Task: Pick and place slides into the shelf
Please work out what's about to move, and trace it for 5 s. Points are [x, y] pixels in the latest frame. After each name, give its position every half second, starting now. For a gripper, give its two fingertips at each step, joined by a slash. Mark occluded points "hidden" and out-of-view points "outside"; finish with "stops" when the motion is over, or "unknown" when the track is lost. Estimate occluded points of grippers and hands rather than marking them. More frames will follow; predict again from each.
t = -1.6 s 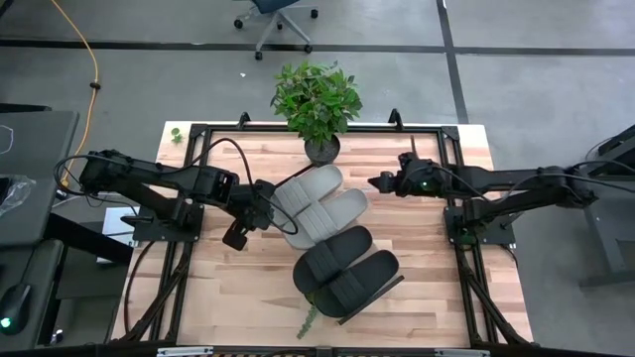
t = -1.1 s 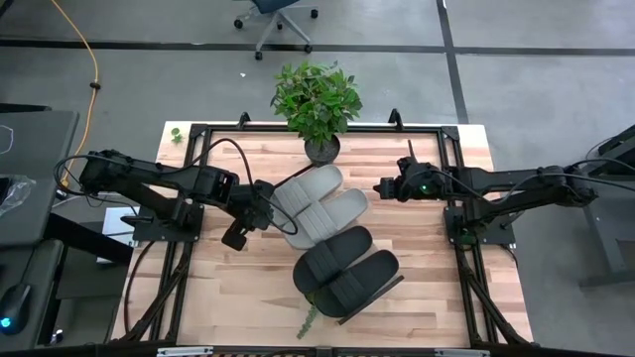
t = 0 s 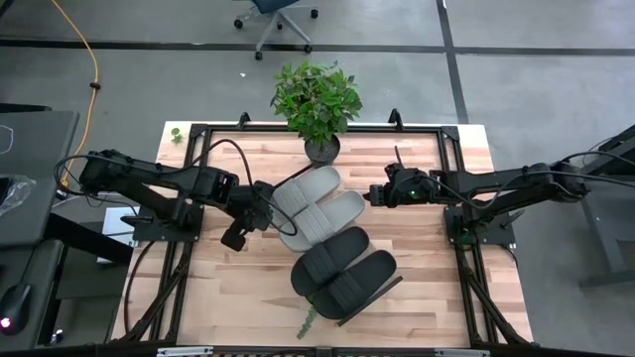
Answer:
robot's left gripper: [265, 225]/[265, 225] [261, 221]/[261, 221] [252, 224]/[252, 224] [264, 259]/[264, 259] [282, 289]/[282, 289] [283, 295]/[283, 295] [288, 297]/[288, 297] [290, 298]/[290, 298] [296, 293]/[296, 293] [297, 291]/[297, 291] [300, 286]/[300, 286]
robot's right gripper: [362, 197]/[362, 197] [371, 194]/[371, 194] [373, 196]/[373, 196] [375, 207]/[375, 207] [376, 200]/[376, 200] [369, 196]/[369, 196] [365, 194]/[365, 194] [363, 193]/[363, 193] [361, 194]/[361, 194] [360, 197]/[360, 197] [357, 200]/[357, 200]

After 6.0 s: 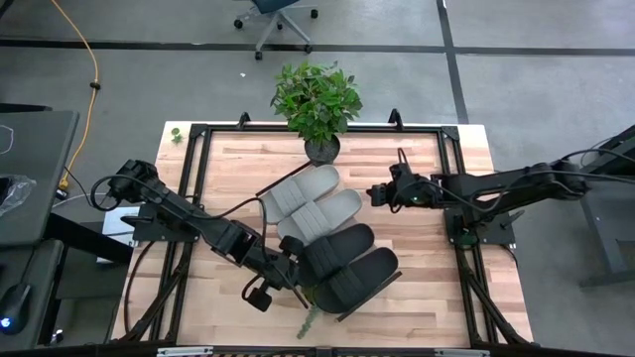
robot's left gripper: [297, 282]/[297, 283] [299, 279]/[299, 279] [301, 274]/[301, 275] [286, 278]/[286, 278] [275, 242]/[275, 242] [234, 181]/[234, 181] [257, 177]/[257, 177] [250, 186]/[250, 186] [246, 195]/[246, 195] [250, 206]/[250, 206] [249, 211]/[249, 211]
robot's right gripper: [365, 192]/[365, 192] [367, 192]/[367, 192] [367, 191]/[367, 191] [370, 190]/[370, 190] [392, 179]/[392, 179] [419, 172]/[419, 172] [419, 173]/[419, 173] [407, 184]/[407, 184] [411, 185]/[411, 185] [404, 185]/[404, 185] [401, 187]/[401, 187]

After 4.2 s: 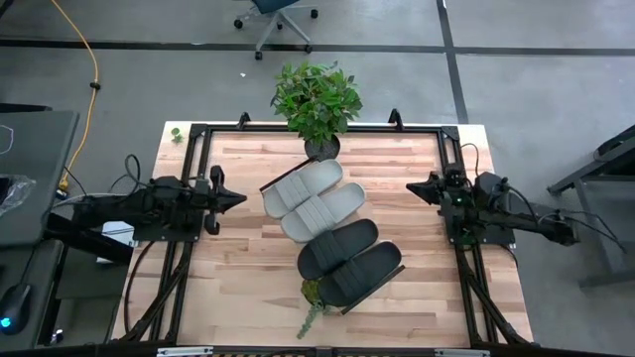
robot's left gripper: [247, 198]/[247, 198] [250, 209]/[250, 209] [250, 211]/[250, 211] [253, 215]/[253, 215] [253, 218]/[253, 218] [253, 219]/[253, 219] [254, 208]/[254, 208] [255, 216]/[255, 216] stops
robot's right gripper: [407, 186]/[407, 186] [403, 186]/[403, 186] [397, 199]/[397, 199] [393, 209]/[393, 209] [391, 216]/[391, 216] stops

